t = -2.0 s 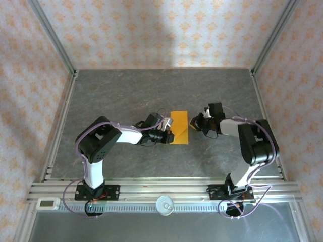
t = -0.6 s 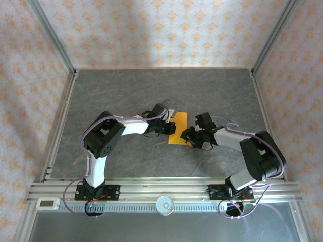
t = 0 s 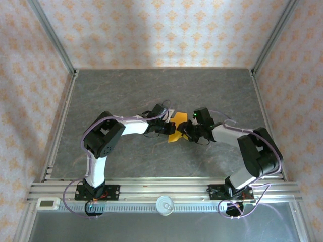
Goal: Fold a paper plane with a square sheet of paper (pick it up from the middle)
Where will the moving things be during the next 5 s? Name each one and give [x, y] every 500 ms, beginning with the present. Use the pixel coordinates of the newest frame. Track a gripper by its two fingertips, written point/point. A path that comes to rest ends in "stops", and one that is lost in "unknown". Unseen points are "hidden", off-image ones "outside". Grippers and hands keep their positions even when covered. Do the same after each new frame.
orange folded paper sheet: [177, 127] [177, 128] [177, 128] [177, 129] [183, 124] [189, 119] [190, 117] [179, 122] [179, 122] [179, 122] [179, 127]
robot's left gripper: [175, 130]/[175, 130] [175, 131]/[175, 131] [175, 131]/[175, 131] [174, 132]/[174, 132] [164, 122]/[168, 123] [135, 115]/[143, 112] [121, 114]/[129, 109] [114, 114]/[130, 109] [132, 116]/[142, 114] [151, 120]/[159, 119] [157, 124]/[163, 122]
robot's right gripper: [177, 131]/[182, 135] [179, 124]/[183, 128] [181, 125]/[183, 127] [182, 126]/[183, 127] [192, 113]/[192, 114] [206, 107]/[206, 107] [187, 113]/[187, 113] [165, 117]/[174, 117] [184, 116]/[188, 118] [181, 122]/[182, 122] [181, 131]/[182, 132]

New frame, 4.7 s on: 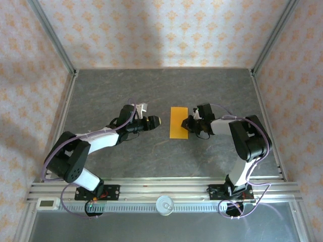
orange folded paper sheet: [179, 123] [179, 129] [179, 130] [179, 129] [179, 129] [179, 129] [179, 129] [175, 128] [172, 127] stops
robot's left gripper: [152, 122]/[160, 121] [162, 123]/[168, 122] [165, 126]/[171, 124] [168, 129]/[174, 128] [169, 130]/[174, 129] [171, 131]/[173, 131] [171, 131]/[172, 131] [168, 130]/[168, 130] [164, 129]/[164, 129] [166, 127]/[166, 127] [167, 127]/[167, 127]
robot's right gripper: [181, 126]/[182, 126] [180, 129]/[182, 130] [182, 129]/[183, 130] [183, 129]/[184, 130] [183, 129]/[184, 130] [183, 129]/[184, 130] [183, 129]/[184, 130] [182, 122]/[186, 124] [175, 133]/[180, 133] [167, 140]/[174, 135] [166, 143]/[172, 137]

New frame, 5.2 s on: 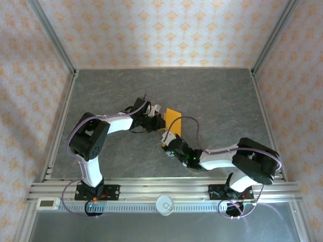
robot's left gripper: [167, 127]/[167, 127] [167, 127]/[167, 127] [167, 127]/[167, 127] [167, 127]/[167, 127] [167, 127]/[167, 127] [167, 127]/[167, 127] [167, 127]/[167, 127] [167, 127]/[167, 127] [156, 124]/[163, 121] [150, 120]/[155, 117] [156, 115]/[158, 114]
robot's right gripper: [165, 143]/[172, 137] [167, 141]/[173, 136] [169, 139]/[172, 136] [169, 138]/[172, 136] [168, 138]/[170, 136] [168, 138]/[171, 136] [168, 138]/[170, 136] [169, 137]/[169, 137] [168, 137]/[168, 137] [164, 133]/[164, 133] [163, 138]/[163, 138]

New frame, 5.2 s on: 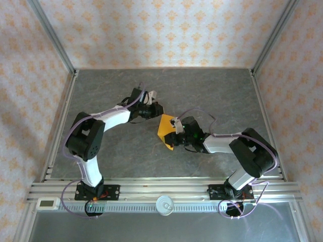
robot's left gripper: [163, 112]/[164, 112] [167, 119]/[168, 119] stops
robot's right gripper: [163, 139]/[163, 139] [164, 141]/[164, 141] [166, 139]/[166, 139] [168, 136]/[168, 136] [169, 135]/[170, 135] stops

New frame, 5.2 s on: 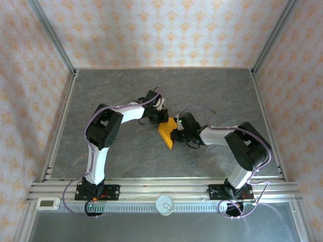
robot's left gripper: [167, 120]/[167, 120] [167, 120]/[167, 120] [162, 114]/[165, 114] [162, 128]/[163, 128] [166, 129]/[166, 129] [163, 134]/[163, 134] [165, 131]/[165, 131] [164, 135]/[164, 135] stops
robot's right gripper: [171, 136]/[171, 136] [171, 137]/[171, 137] [171, 136]/[171, 136] [171, 136]/[171, 136] [171, 136]/[171, 136] [171, 136]/[171, 136] [170, 136]/[171, 136] [170, 136]/[170, 136] [168, 130]/[171, 130] [164, 138]/[165, 138] [168, 146]/[168, 146]

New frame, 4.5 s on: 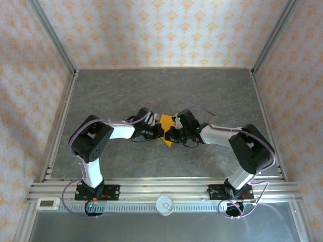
robot's left gripper: [164, 135]/[164, 135] [164, 135]/[164, 135] [164, 135]/[164, 135] [164, 136]/[164, 136] [165, 136]/[165, 136] [165, 136]/[165, 136] [165, 136]/[165, 136] [164, 136]/[164, 136] [166, 130]/[166, 130] [165, 136]/[165, 136] [158, 129]/[158, 129]
robot's right gripper: [164, 139]/[165, 139] [168, 146]/[168, 146] [166, 143]/[166, 143] [167, 146]/[167, 146] [169, 148]/[169, 149] [166, 144]/[166, 144] [171, 149]/[171, 150] [166, 143]/[166, 143] stops

